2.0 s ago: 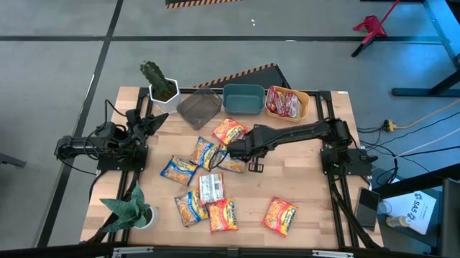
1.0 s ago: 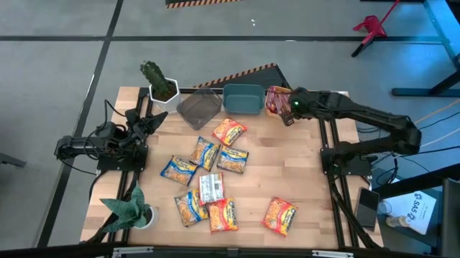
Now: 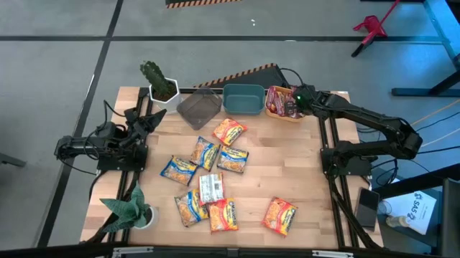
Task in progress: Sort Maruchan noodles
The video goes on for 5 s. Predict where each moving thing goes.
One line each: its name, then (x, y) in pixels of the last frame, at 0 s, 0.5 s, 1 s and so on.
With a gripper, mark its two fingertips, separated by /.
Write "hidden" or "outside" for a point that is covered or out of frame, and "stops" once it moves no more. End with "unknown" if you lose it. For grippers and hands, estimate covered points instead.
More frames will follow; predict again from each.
red and yellow noodle packet: (279, 216) (279, 216) (279, 216) (279, 216) (279, 216) (279, 216) (277, 215) (268, 211) (264, 211) (264, 210) (258, 202)
robot's left gripper: (166, 110)/(165, 111) (166, 110)/(165, 111) (166, 110)/(165, 111) (167, 113)/(166, 114) (177, 133)/(175, 135) (210, 158)/(210, 160) (238, 178)/(238, 182) (243, 179)/(243, 183) (245, 187)/(246, 191) (248, 192)/(249, 196) (248, 189)/(249, 193)
robot's right gripper: (299, 104)/(299, 104) (297, 108)/(298, 108) (294, 103)/(301, 102) (275, 167)/(277, 158) (294, 215)/(294, 204) (305, 227)/(304, 216) (298, 224)/(295, 213) (276, 199)/(276, 189) (275, 220)/(277, 210) (276, 233)/(280, 224) (263, 204)/(270, 198)

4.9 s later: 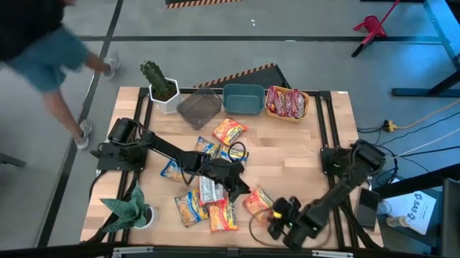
red and yellow noodle packet: (260, 206) (253, 190) (252, 189) (252, 189) (252, 189) (252, 188) (252, 189) (252, 191) (250, 190) (240, 138) (253, 91)
robot's left gripper: (249, 189)/(250, 192) (245, 183)/(246, 187) (239, 185)/(240, 189) (241, 194)/(242, 197) (242, 196)/(243, 198) (240, 193)/(240, 195) (240, 191)/(241, 193) (240, 191)/(241, 193) (240, 196)/(241, 197) (241, 166)/(241, 167) (220, 128)/(219, 129)
robot's right gripper: (267, 217)/(273, 209) (260, 199)/(267, 192) (261, 194)/(268, 188) (268, 183)/(271, 173) (264, 183)/(264, 173) (260, 181)/(262, 172) (259, 188)/(261, 181) (256, 189)/(257, 186) (254, 184)/(254, 184) (250, 136)/(250, 136) (262, 88)/(262, 88)

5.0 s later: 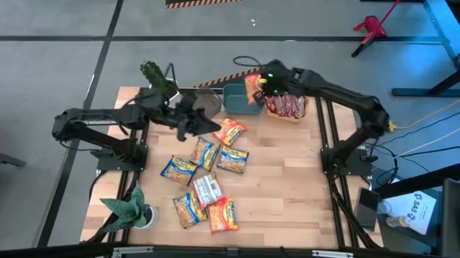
red and yellow noodle packet: (254, 88) (255, 92) (255, 96) (254, 100) (249, 102) stops
red and yellow noodle packet: (229, 131) (229, 131) (229, 131) (229, 131) (229, 131) (229, 131) (229, 131) (229, 131) (227, 127) (225, 123) (227, 113)
robot's left gripper: (219, 126)/(218, 127) (210, 116)/(209, 117) (207, 114)/(206, 115) (205, 110)/(204, 111) (204, 109)/(203, 109) (195, 117)/(194, 118) (196, 120)/(196, 121) (199, 119)/(199, 120) (200, 113)/(200, 114) stops
robot's right gripper: (262, 88)/(262, 88) (262, 88)/(262, 88) (261, 95)/(261, 95) (259, 96)/(260, 95) (256, 96)/(261, 92) (230, 122)/(232, 114) (234, 136)/(232, 123) (236, 143)/(228, 134) (230, 137)/(228, 133) (226, 138)/(226, 138) (225, 109)/(225, 109)

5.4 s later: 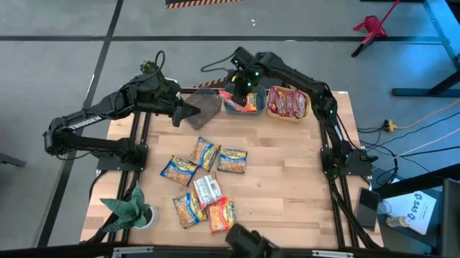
robot's right gripper: (233, 98)/(233, 98) (229, 88)/(229, 88) (230, 87)/(230, 87) (231, 87)/(231, 87) (228, 89)/(228, 89) (229, 90)/(229, 90) (227, 90)/(228, 90) (225, 91)/(230, 90) (246, 101)/(251, 98) (252, 102)/(257, 99) (254, 106)/(259, 103)

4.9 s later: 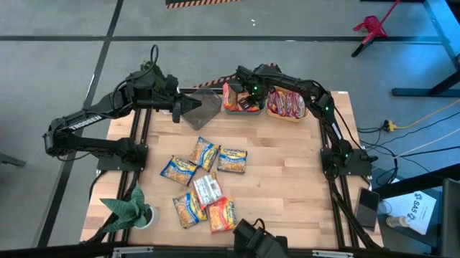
red and yellow noodle packet: (248, 102) (249, 102) (250, 100) (254, 100) (257, 100) (258, 100) (256, 100) (249, 100) (242, 99) (239, 99) (248, 102)
robot's right gripper: (254, 106)/(258, 103) (253, 111)/(256, 109) (256, 101)/(256, 101) (261, 89)/(261, 89) (257, 79)/(257, 79) (257, 97)/(260, 89) (258, 98)/(266, 89) (253, 103)/(262, 96) (250, 96)/(251, 95) (233, 90)/(233, 90) (255, 80)/(255, 80)

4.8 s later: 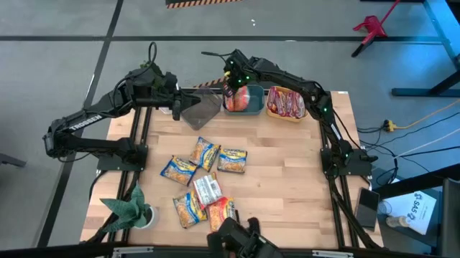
robot's left gripper: (200, 99)/(200, 100) (200, 99)/(200, 100) (200, 98)/(200, 100) (199, 98)/(200, 99) (199, 96)/(199, 97) (199, 96)/(199, 97) (198, 96)/(199, 97) (198, 97)/(198, 98) (198, 95)/(198, 97) (198, 96)/(198, 97) (189, 100)/(189, 101)
robot's right gripper: (228, 85)/(228, 85) (252, 92)/(254, 91) (246, 97)/(252, 91) (252, 107)/(258, 102) (254, 107)/(254, 106) (248, 94)/(248, 94) (239, 98)/(240, 97) (239, 101)/(247, 93) (237, 106)/(243, 101) (235, 97)/(238, 94) (242, 111)/(246, 103)

